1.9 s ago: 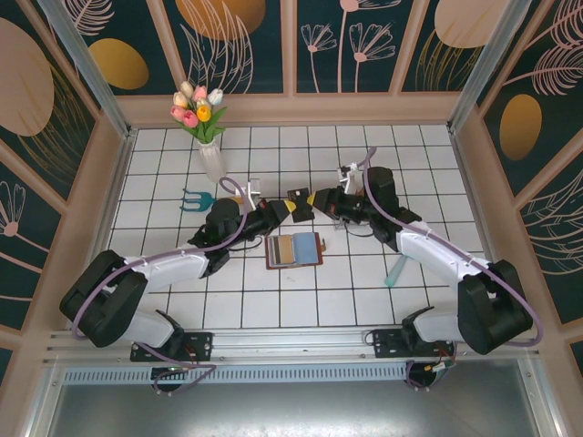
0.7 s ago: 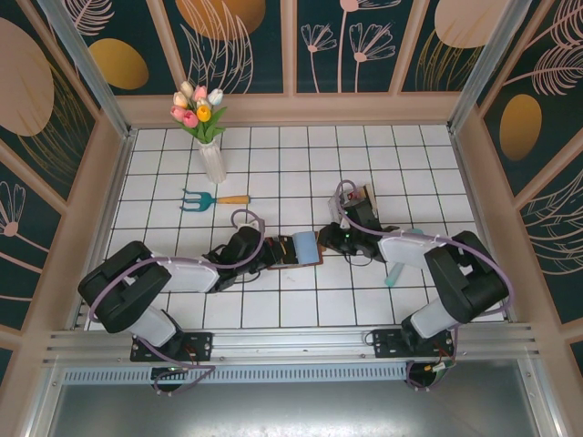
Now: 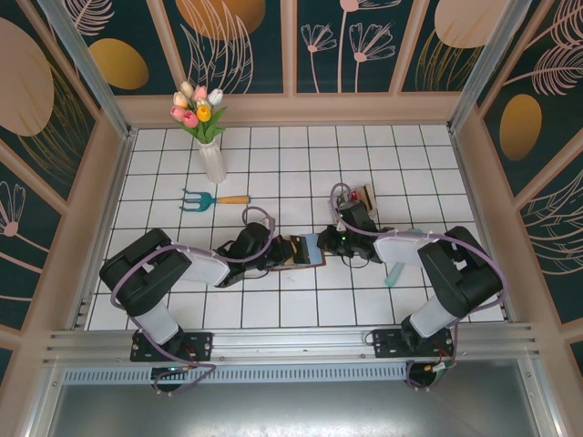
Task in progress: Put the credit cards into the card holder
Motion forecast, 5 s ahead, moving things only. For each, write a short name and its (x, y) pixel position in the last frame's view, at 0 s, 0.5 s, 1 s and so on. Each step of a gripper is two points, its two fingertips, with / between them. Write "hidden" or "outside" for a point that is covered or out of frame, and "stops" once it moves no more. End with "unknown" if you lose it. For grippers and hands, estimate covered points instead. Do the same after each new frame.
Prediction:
black credit card: (298, 249) (304, 250) (308, 251) (309, 251) (311, 251) (314, 252) (316, 252) (314, 252) (313, 252) (299, 246) (299, 253)
robot's left gripper: (294, 249)/(294, 249) (300, 249)/(301, 248) (305, 252)/(310, 250) (300, 253)/(302, 252) (302, 253)/(302, 253) (296, 252)/(302, 249) (270, 252)/(286, 245) (277, 257)/(291, 250) (283, 254)/(288, 251) (274, 237)/(277, 237) (282, 242)/(285, 243)
robot's right gripper: (319, 243)/(321, 243) (320, 243)/(321, 244) (321, 244)/(321, 244) (321, 244)/(322, 244) (322, 244)/(322, 244) (324, 245)/(328, 246) (326, 240)/(340, 242) (327, 249)/(336, 250) (329, 249)/(332, 249) (317, 244)/(318, 244) (314, 251)/(315, 252)

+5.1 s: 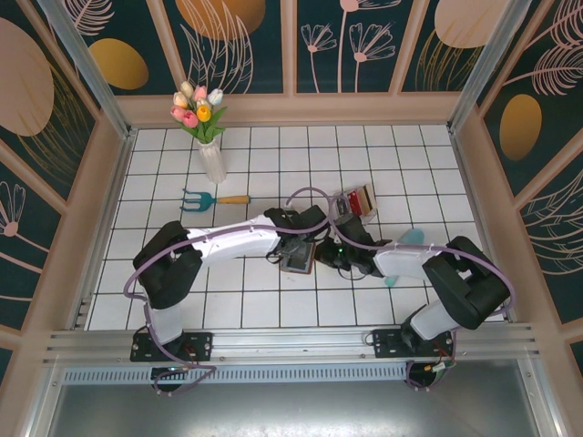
brown leather card holder: (298, 254) (307, 256) (312, 252) (310, 250) (307, 250) (305, 250) (305, 249) (310, 249) stops
robot's left gripper: (286, 245)/(289, 246) (306, 255)/(318, 257) (309, 254)/(324, 254) (279, 244)/(298, 240) (273, 244)/(292, 239) (274, 245)/(292, 240) (290, 245)/(305, 242) (310, 252)/(321, 249) (287, 240)/(300, 237) (289, 248)/(302, 246) (294, 251)/(306, 249)
robot's right gripper: (316, 254)/(317, 254) (323, 254)/(324, 254) (330, 252)/(331, 253) (327, 247)/(328, 248) (325, 247)/(325, 247) (323, 245)/(324, 246) (322, 240)/(323, 241) (326, 245)/(327, 246) stops

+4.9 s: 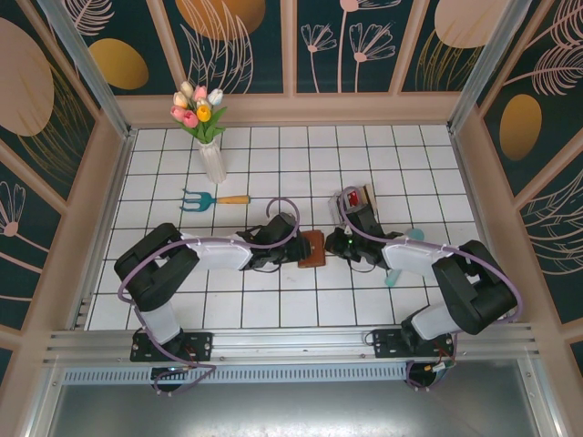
robot's right gripper: (327, 245)/(329, 245) (320, 241)/(325, 243) (323, 224)/(329, 226) (332, 241)/(335, 242) (328, 233)/(335, 236) (324, 238)/(333, 240) (327, 238)/(332, 239) (327, 239)/(332, 240) (328, 240)/(329, 240) (316, 241)/(317, 242) (319, 241)/(319, 242)

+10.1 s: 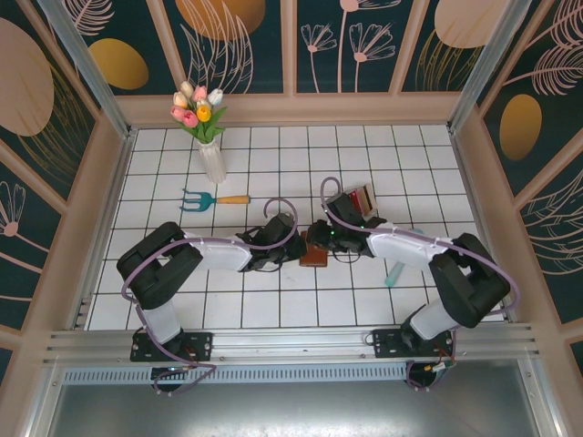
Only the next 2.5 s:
robot's left gripper: (299, 249)/(303, 248) (299, 249)/(303, 248) (296, 249)/(304, 247) (223, 214)/(251, 206) (148, 216)/(180, 201) (146, 207)/(179, 197)
robot's right gripper: (311, 237)/(320, 239) (318, 246)/(318, 246) (334, 229)/(341, 231) (406, 208)/(434, 219) (395, 201)/(423, 206) (399, 198)/(430, 205)

